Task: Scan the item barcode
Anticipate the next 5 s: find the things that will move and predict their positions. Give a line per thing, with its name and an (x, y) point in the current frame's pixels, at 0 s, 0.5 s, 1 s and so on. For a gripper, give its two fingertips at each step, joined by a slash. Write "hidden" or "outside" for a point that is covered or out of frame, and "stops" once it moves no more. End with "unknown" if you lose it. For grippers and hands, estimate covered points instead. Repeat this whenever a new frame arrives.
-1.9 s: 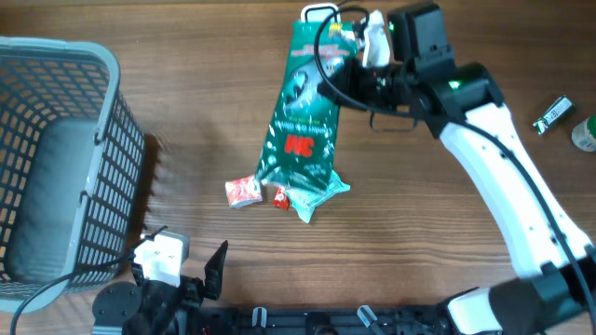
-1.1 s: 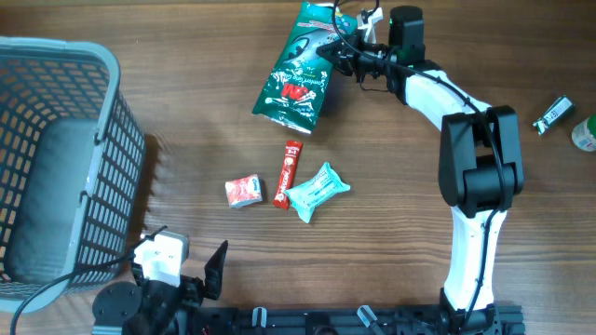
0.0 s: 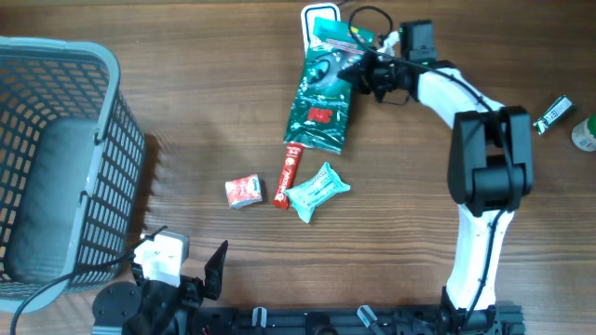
green 3M glove package: (328, 86) (481, 88) (520, 100) stops
light teal wipes packet: (317, 192) (317, 192) (317, 192) (317, 192) (317, 192) (317, 192) (316, 191) (313, 190) (309, 193) (304, 197) (306, 180)
right gripper: (338, 73)/(341, 77) (495, 73)/(498, 79) (551, 78)/(554, 86) (432, 83)/(459, 114) (373, 113)/(405, 148) (338, 149)/(369, 184) (310, 179)/(340, 212) (312, 183)/(333, 210) (310, 189)/(323, 206) (308, 195)/(312, 201) (307, 174)/(310, 179)

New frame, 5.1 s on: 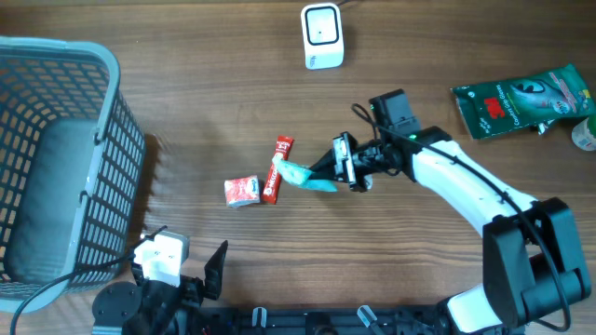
light teal wipes packet: (306, 177) (338, 172) (340, 173) (335, 164) (332, 89) (360, 47) hidden hidden hidden hidden (380, 86)
right gripper: (307, 169)/(309, 175) (341, 166)/(341, 172) (342, 168)/(342, 173) (338, 161)/(338, 166) (340, 93)/(341, 98) (359, 54)/(363, 55) (357, 44)/(362, 46) (351, 45)/(356, 49) (354, 66)/(360, 69) (358, 87)/(365, 88) (373, 89)/(380, 90)

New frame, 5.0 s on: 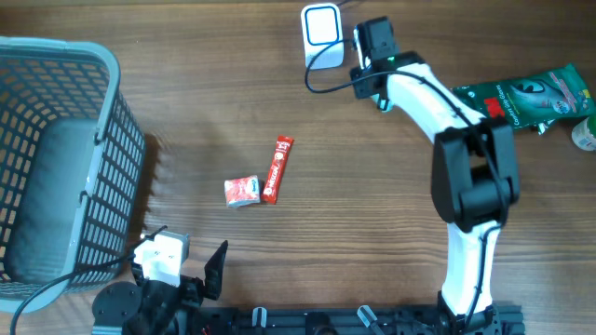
light teal wipes packet: (380, 86) (319, 14) (319, 33) (328, 9) (451, 22) (482, 37) (482, 40) stops
right gripper: (373, 89)/(380, 90) (325, 5)/(327, 10) (326, 25)/(327, 30) (340, 4)/(339, 9) (464, 16)/(464, 22) (540, 22)/(556, 59) (474, 18)/(484, 53) (377, 13)/(374, 36) (414, 24)/(411, 47) (450, 35)/(447, 57) (458, 45)/(463, 67)

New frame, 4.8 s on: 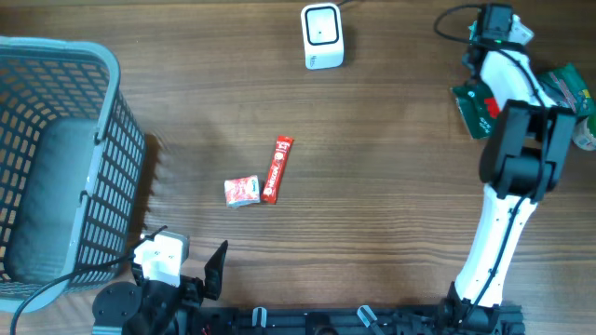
green 3M glove package: (522, 101) (542, 116) (557, 128) stops
red Nescafe stick sachet: (277, 169) (277, 169) (277, 169) (277, 169) (277, 170) (273, 165) (274, 140) (274, 148) (292, 150) (312, 129) (306, 77)
right gripper: (472, 42)/(468, 63) (436, 51)/(455, 74) (377, 75)/(417, 96) (271, 142)/(321, 151) (254, 169)/(296, 173) (267, 174)/(277, 176) (273, 149)/(278, 152) (270, 149)/(274, 153) (285, 142)/(287, 148) (306, 119)/(308, 124) (302, 76)/(305, 80)

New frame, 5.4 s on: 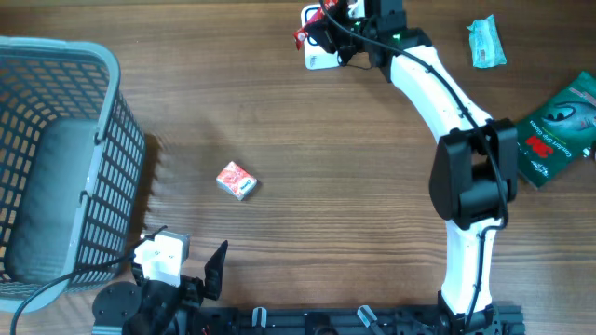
red Nescafe stick sachet: (315, 22) (357, 45) (430, 67) (502, 103) (507, 112) stops
small red and white tissue pack: (237, 181) (237, 181) (237, 181) (237, 181) (237, 181) (255, 185) (279, 191) (303, 197) (312, 181) (311, 179) (308, 186)
right gripper: (307, 28)/(311, 33) (349, 47)/(353, 52) (420, 66)/(425, 73) (492, 103)/(498, 110) (416, 103)/(443, 128) (366, 126)/(396, 150) (330, 157)/(357, 174) (293, 189)/(319, 198) (292, 192)/(326, 181) (296, 164)/(326, 160) (294, 164)/(316, 164)

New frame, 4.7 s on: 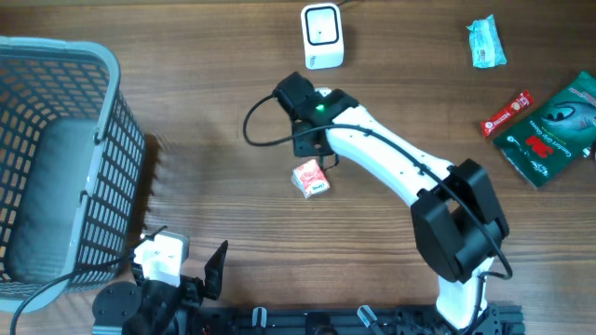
small red and white tissue pack: (311, 178) (306, 191) (303, 200) (303, 200) (303, 200) (291, 195) (291, 195) (289, 197) (278, 186) (283, 136) (291, 83)
right gripper: (298, 153)/(326, 152) (292, 172)/(309, 171) (294, 197)/(306, 196) (318, 191)/(346, 193) (312, 199)/(339, 203) (302, 182)/(306, 196) (289, 174)/(298, 177) (289, 183)/(296, 187) (278, 173)/(281, 178) (285, 121)/(287, 127) (293, 67)/(295, 73)

